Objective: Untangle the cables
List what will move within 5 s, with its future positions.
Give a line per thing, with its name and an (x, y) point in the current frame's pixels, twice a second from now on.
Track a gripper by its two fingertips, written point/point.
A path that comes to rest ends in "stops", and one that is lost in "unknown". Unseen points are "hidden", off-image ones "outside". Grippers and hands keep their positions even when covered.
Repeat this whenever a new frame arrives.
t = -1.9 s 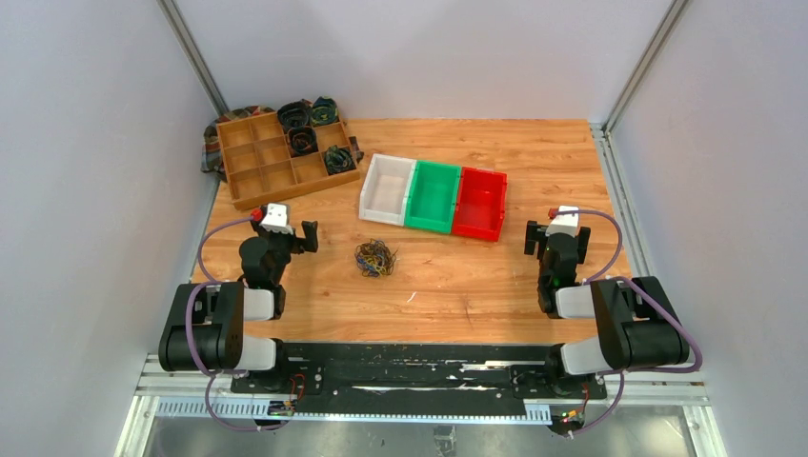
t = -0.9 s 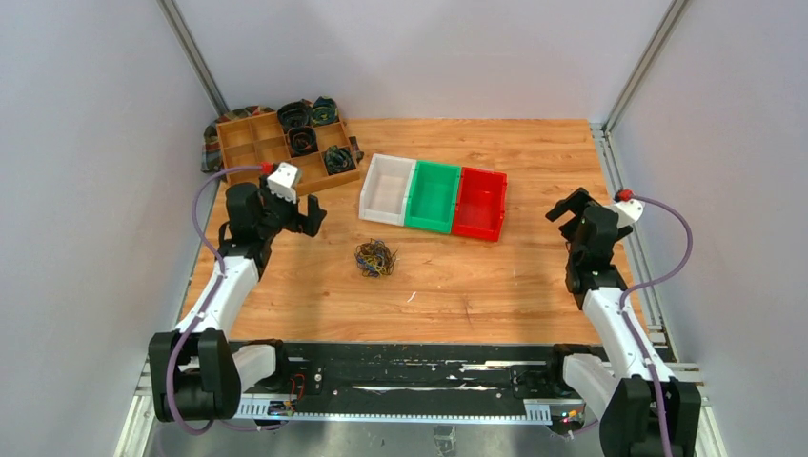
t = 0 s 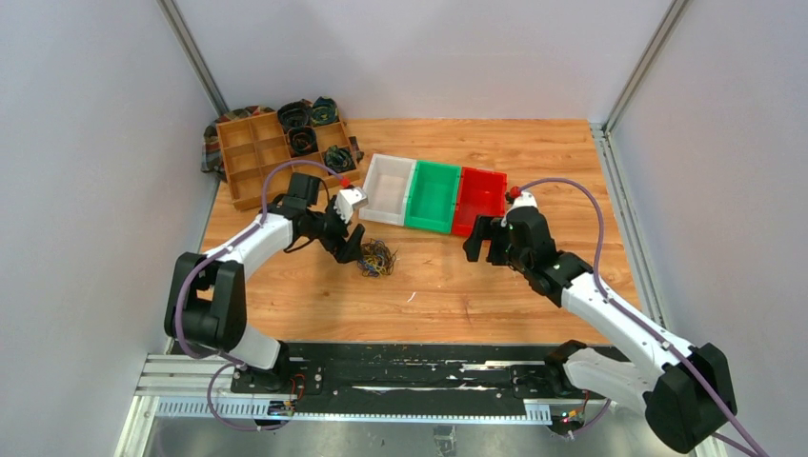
long brown cable: (375, 258) (374, 258) (364, 261) (364, 256) (362, 257) (367, 261) (383, 261) (387, 255) (378, 235) (370, 229) (362, 258)
dark brown cable: (377, 258) (376, 258) (366, 263) (366, 258) (365, 259) (370, 263) (388, 273) (401, 285) (401, 285) (402, 286) (413, 296)
yellow cable: (376, 259) (375, 259) (368, 266) (364, 261) (361, 261) (369, 266) (389, 276) (402, 287) (403, 289) (405, 291) (414, 301)
blue cable: (371, 263) (370, 263) (362, 268) (362, 265) (362, 266) (372, 271) (391, 282) (402, 292) (402, 294) (405, 296) (413, 306)
robot's left gripper: (349, 237)/(364, 257) (361, 246)/(363, 249) (362, 249)/(362, 249) (363, 246)/(363, 246) (363, 243)/(363, 243) (367, 244)/(367, 244) (371, 236)/(371, 236) (368, 220)/(368, 220) (352, 178)/(352, 178) (327, 139)/(327, 139) (331, 202)/(331, 202)
robot's right gripper: (465, 245)/(499, 246) (448, 260)/(475, 255) (408, 263)/(437, 253) (387, 265)/(413, 247) (368, 247)/(395, 230) (361, 242)/(387, 227) (371, 254)/(394, 242) (384, 268)/(406, 258) (389, 276)/(411, 268) (383, 267)/(405, 261) (403, 285)/(420, 279)

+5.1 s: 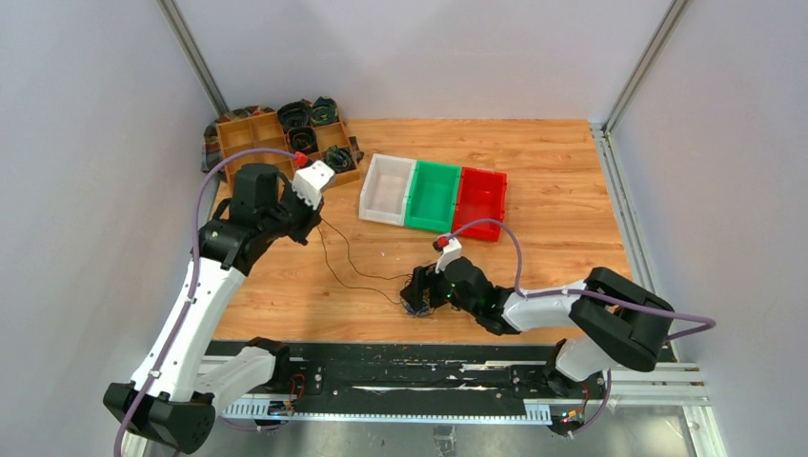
dark brown cable: (417, 299) (414, 299) (408, 293) (400, 281) (399, 276) (400, 286) (399, 284) (397, 273) (372, 272) (368, 268) (370, 261)
yellow cable: (418, 304) (415, 304) (405, 300) (400, 294) (401, 288) (399, 294) (398, 289) (399, 275) (371, 278) (365, 276) (367, 271)
blue cable: (417, 309) (415, 310) (407, 303) (402, 296) (403, 291) (400, 296) (399, 292) (400, 280) (369, 286) (361, 284) (360, 278)
robot's left gripper: (321, 218)/(321, 218) (305, 217)/(305, 217) (295, 225)/(296, 227) (328, 229)/(346, 257) (377, 254)/(384, 281) (391, 255)/(397, 275) (392, 273)/(394, 276) (380, 262)/(380, 262) (374, 259)/(374, 259) (381, 245)/(382, 245) (387, 240)/(387, 240)
robot's right gripper: (401, 291)/(424, 282) (409, 295)/(428, 284) (417, 304)/(418, 303) (405, 284)/(405, 283) (406, 273)/(407, 272) (403, 282)/(403, 281) (411, 283)/(411, 283) (435, 268)/(436, 268) (427, 268)/(443, 262) (383, 266)/(397, 257) (374, 259)/(387, 250)

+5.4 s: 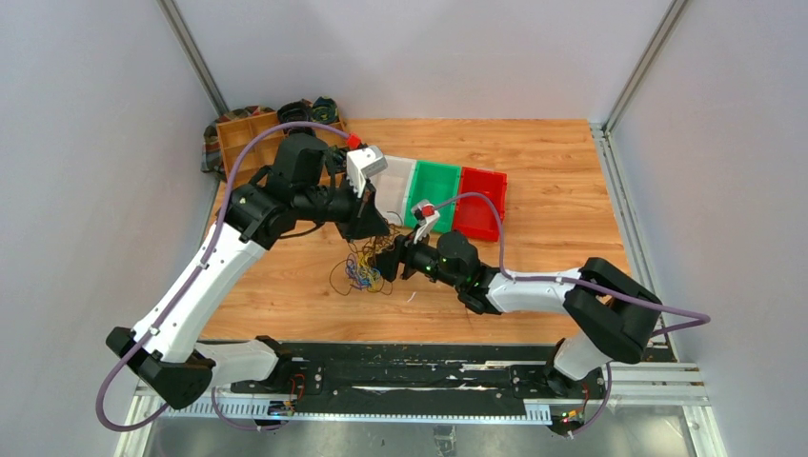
long brown cable: (362, 259) (377, 229) (356, 207) (344, 213) (344, 279) (338, 283) (337, 284) (337, 284) (339, 283) (343, 280) (360, 267)
dark brown cable: (372, 256) (389, 251) (415, 268) (427, 280) (417, 283) (417, 282) (417, 282) (417, 282) (417, 282) (418, 284) (402, 270)
yellow cable: (369, 268) (385, 260) (407, 271) (418, 280) (411, 281) (409, 279) (411, 280) (412, 281) (413, 284) (414, 287) (386, 280)
blue cable: (360, 274) (379, 273) (400, 283) (413, 289) (415, 289) (414, 289) (414, 289) (416, 289) (415, 290) (413, 293) (387, 292)
robot's left gripper: (389, 230)/(389, 230) (372, 197)/(372, 197) (324, 139)/(324, 139) (312, 174)/(312, 174) (316, 238)/(331, 258) (363, 250)/(373, 280) (388, 252)/(398, 267) (392, 263)/(402, 273) (392, 271)/(393, 271) (395, 265)/(395, 265) (393, 243)/(393, 243)
robot's right gripper: (367, 260)/(380, 252) (395, 268)/(405, 264) (422, 286)/(435, 282) (436, 278)/(442, 276) (422, 272)/(446, 264) (420, 289)/(435, 284) (424, 289)/(441, 285) (432, 283)/(454, 276) (427, 280)/(453, 269) (398, 262)/(423, 248) (393, 259)/(416, 248)

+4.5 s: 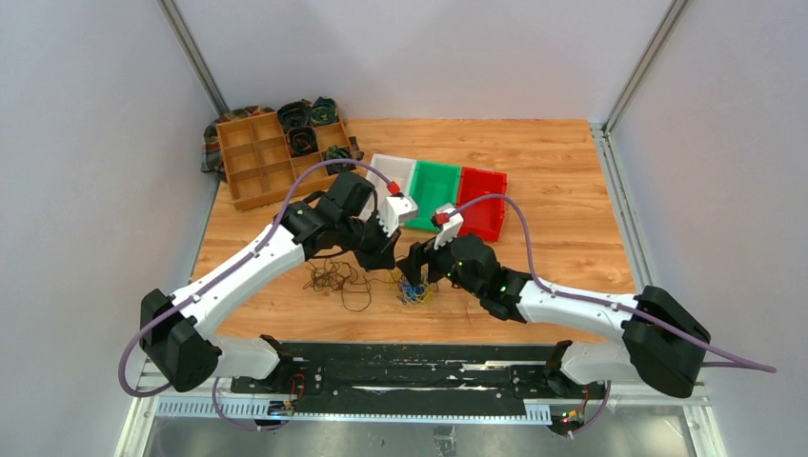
long brown cable: (343, 280) (361, 266) (370, 254) (355, 217) (338, 173) (327, 148) (365, 150) (400, 184) (390, 170) stops
dark brown cable: (418, 284) (400, 269) (403, 271) (408, 271) (415, 270) (417, 269) stops
yellow cable: (414, 288) (383, 279) (386, 283) (392, 281) (399, 278) stops
blue cable: (413, 293) (384, 292) (396, 293) (391, 289) (384, 283) (383, 288) stops
robot's left gripper: (395, 266)/(395, 266) (392, 241)/(392, 241) (380, 207)/(380, 207) (350, 143)/(350, 143) (304, 77)/(304, 77) (257, 17)/(257, 17) (344, 94)/(344, 94) (388, 118)/(388, 118) (379, 94)/(379, 94) (381, 89)/(381, 89) (379, 99)/(379, 99)
robot's right gripper: (398, 262)/(422, 248) (392, 259)/(416, 248) (395, 260)/(418, 250) (401, 264)/(424, 255) (411, 278)/(433, 270) (415, 280)/(438, 272) (420, 258)/(446, 249) (446, 214)/(475, 212) (457, 220)/(485, 219) (456, 225)/(483, 224) (458, 227)/(485, 227)

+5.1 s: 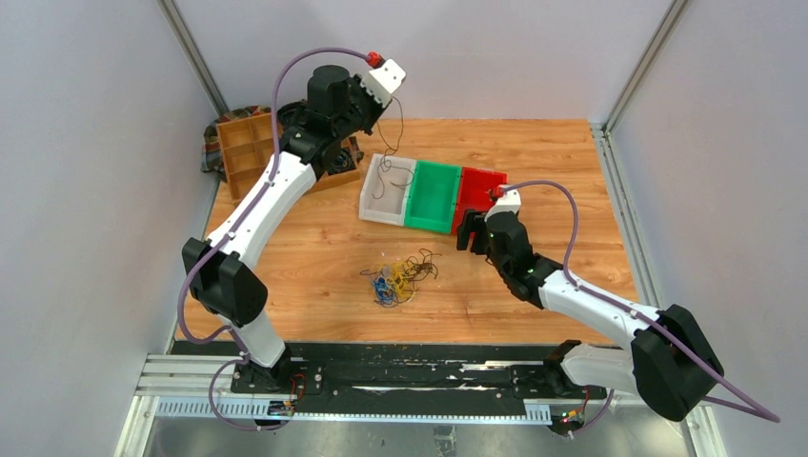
long brown cable: (391, 168) (389, 183) (388, 194) (390, 199) (389, 203) (389, 210) (391, 222) (386, 229) (384, 237) (381, 242) (380, 244)
white plastic bin: (388, 189) (388, 189) (388, 189) (388, 189) (386, 191) (387, 196) (389, 205) (385, 205) stops
robot's left gripper: (381, 101)/(381, 101) (377, 127)/(377, 127) (383, 149)/(383, 149) (386, 176)/(386, 176) (384, 176)/(390, 187) (380, 136)/(396, 165) (380, 150)/(394, 175) (365, 160)/(378, 191) (374, 232)/(375, 260) (382, 234)/(385, 246) (383, 242)/(385, 253)
robot's right gripper: (459, 227)/(485, 227) (462, 229)/(488, 229) (463, 230)/(489, 230) (461, 219)/(487, 220) (451, 206)/(476, 207) (449, 204)/(468, 204) (455, 205)/(462, 205) (451, 211)/(458, 212) (444, 225)/(460, 227) (444, 229)/(455, 230) (444, 230)/(453, 230)

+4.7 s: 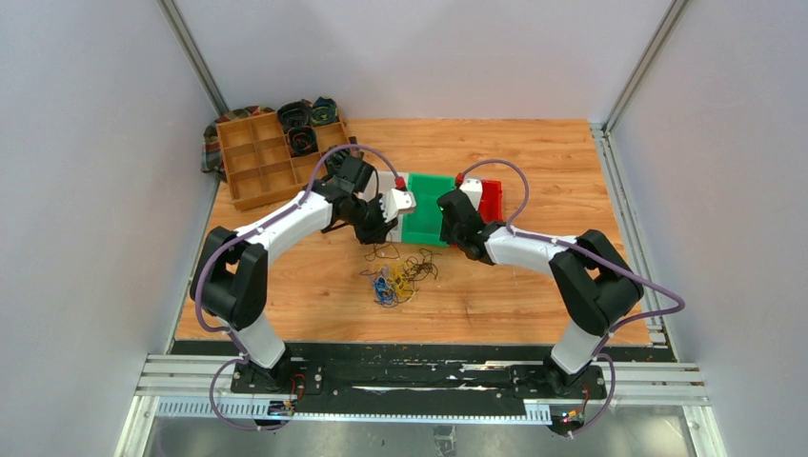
long brown cable: (380, 242) (380, 244) (380, 245) (380, 248) (379, 250) (379, 235) (380, 218) stops
robot's left gripper: (383, 235)/(385, 242) (382, 244)/(384, 255) (386, 240)/(387, 242) (384, 234)/(387, 251) (381, 241)/(385, 252) (382, 241)/(382, 241) (382, 188)/(382, 188) (370, 193)/(370, 193) (360, 191)/(360, 191) (369, 195)/(369, 195) (379, 197)/(383, 203)

